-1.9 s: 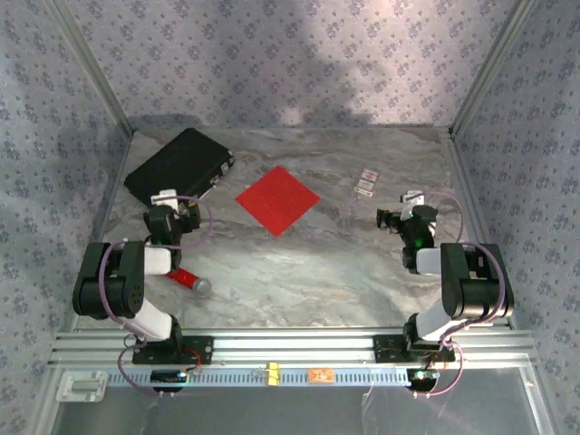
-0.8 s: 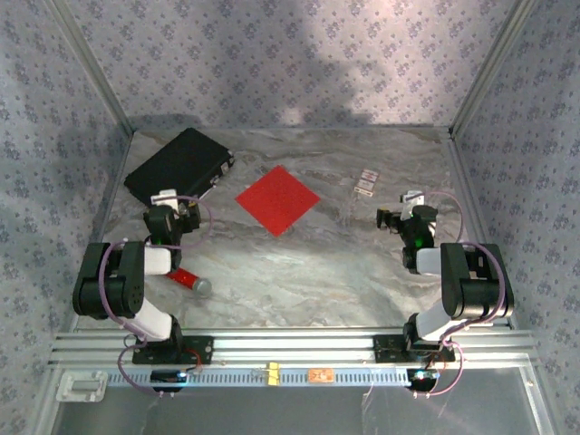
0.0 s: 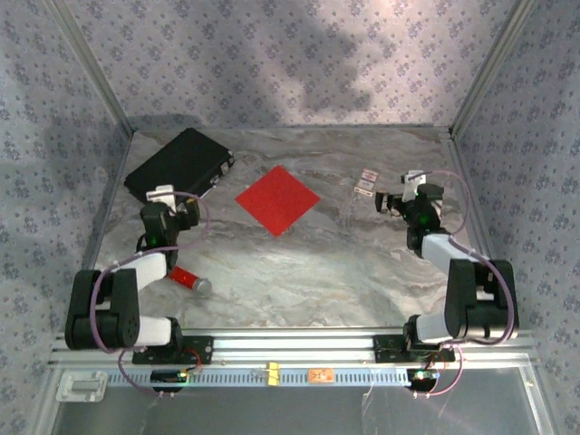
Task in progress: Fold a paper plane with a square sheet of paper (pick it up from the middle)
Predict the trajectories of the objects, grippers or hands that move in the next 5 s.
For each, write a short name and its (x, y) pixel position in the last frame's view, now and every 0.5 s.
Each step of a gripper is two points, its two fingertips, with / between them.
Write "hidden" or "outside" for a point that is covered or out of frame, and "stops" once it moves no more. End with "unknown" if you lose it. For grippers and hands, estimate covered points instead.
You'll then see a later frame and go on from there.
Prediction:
red square sheet of paper: (277, 201) (277, 201) (277, 201) (277, 201) (277, 201) (282, 208) (297, 234) (296, 240) (296, 240) (293, 247) (291, 255)
robot's left gripper: (157, 206)/(189, 202) (157, 215)/(185, 200) (215, 201)/(242, 194) (257, 195)/(284, 193) (263, 205)/(289, 203) (267, 216)/(294, 211) (284, 243)/(310, 230) (278, 228)/(308, 221) (288, 225)/(316, 224) (282, 237)/(309, 230) (279, 249)/(307, 238)
robot's right gripper: (382, 193)/(413, 192) (383, 202)/(410, 212) (369, 215)/(389, 227) (356, 222)/(373, 235) (354, 226)/(371, 239) (360, 226)/(379, 241) (362, 226)/(380, 242) (359, 225)/(377, 240) (356, 225)/(373, 240) stops

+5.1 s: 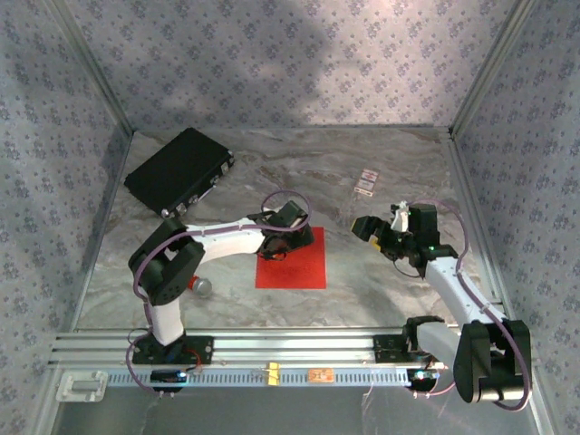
red square sheet of paper: (291, 257) (287, 257) (286, 257) (287, 257) (288, 257) (289, 257) (293, 256) (303, 255) (317, 244) (323, 247) (324, 249)
robot's left gripper: (277, 250)/(305, 238) (275, 240)/(305, 235) (268, 250)/(299, 250) (270, 253)/(301, 253) (271, 254)/(302, 254) (274, 254)/(301, 253) (282, 252)/(296, 252) (298, 249)/(309, 247) (312, 239)/(319, 236) (319, 242)/(326, 238) (317, 246)/(324, 242)
robot's right gripper: (352, 228)/(371, 241) (352, 229)/(372, 243) (342, 233)/(363, 245) (341, 233)/(362, 246) (342, 234)/(363, 247) (343, 235)/(364, 247) (347, 233)/(370, 246) (359, 226)/(382, 240) (366, 224)/(386, 241) (359, 224)/(376, 240) (357, 227)/(373, 243)

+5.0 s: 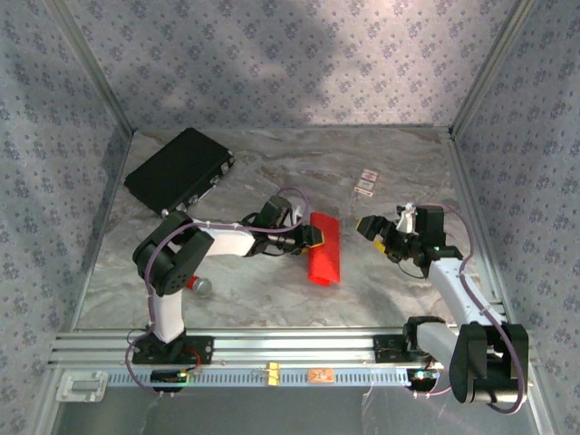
red square sheet of paper: (324, 249) (319, 250) (321, 253) (318, 253) stops
robot's left gripper: (317, 246)/(324, 242) (311, 248)/(319, 243) (306, 251)/(320, 246) (298, 252)/(312, 248) stops
robot's right gripper: (357, 227)/(373, 243) (351, 232)/(367, 247) (349, 233)/(366, 248) (347, 235)/(363, 249) (346, 235)/(363, 249) (345, 236)/(363, 250) (345, 236)/(363, 250) (344, 236)/(362, 250) (344, 237)/(362, 250) (341, 239)/(358, 252) (336, 254)/(337, 254)

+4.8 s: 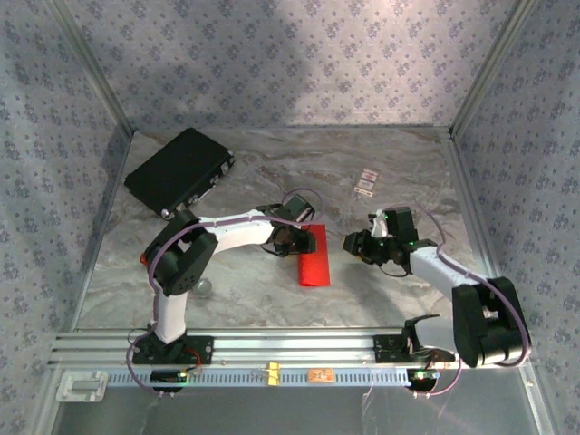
robot's left gripper: (294, 251)/(309, 250) (294, 251)/(309, 250) (294, 251)/(309, 250) (295, 251)/(310, 249) (289, 234)/(296, 232) (311, 238)/(311, 237) (306, 251)/(307, 251) (304, 252)/(304, 252) (304, 241)/(304, 241) (306, 235)/(307, 235) (303, 234)/(303, 233)
robot's right gripper: (341, 246)/(348, 250) (326, 253)/(326, 253) (318, 252)/(318, 252) (318, 255)/(318, 255) (322, 252)/(322, 252) stops

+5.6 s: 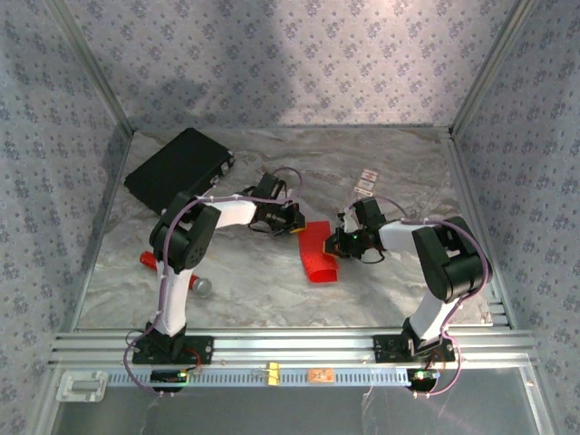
robot's left gripper: (304, 228)/(304, 227) (300, 223)/(300, 223) (294, 215)/(294, 215) (310, 238)/(310, 238) (309, 254)/(309, 254) (306, 256)/(307, 256) (315, 263)/(316, 262) (311, 269)/(313, 268) (313, 269)/(316, 267) (311, 278)/(311, 278) (307, 289)/(307, 289)

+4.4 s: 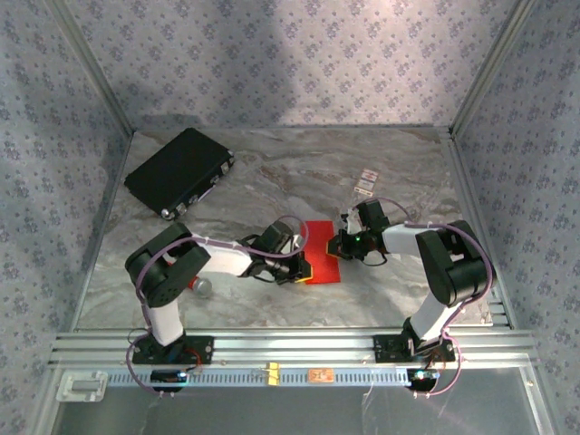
robot's left gripper: (311, 277)/(311, 277) (308, 287)/(308, 287) (302, 281)/(303, 281) (313, 258)/(313, 257) (311, 261)/(312, 261) (314, 229)/(315, 229) stops
robot's right gripper: (327, 252)/(328, 252) (327, 252)/(328, 252) (328, 252)/(328, 252) (328, 252)/(328, 252) (328, 252)/(328, 252) (341, 238)/(344, 240) (339, 258)/(346, 262) (335, 272)/(345, 278) (335, 275)/(343, 280) stops

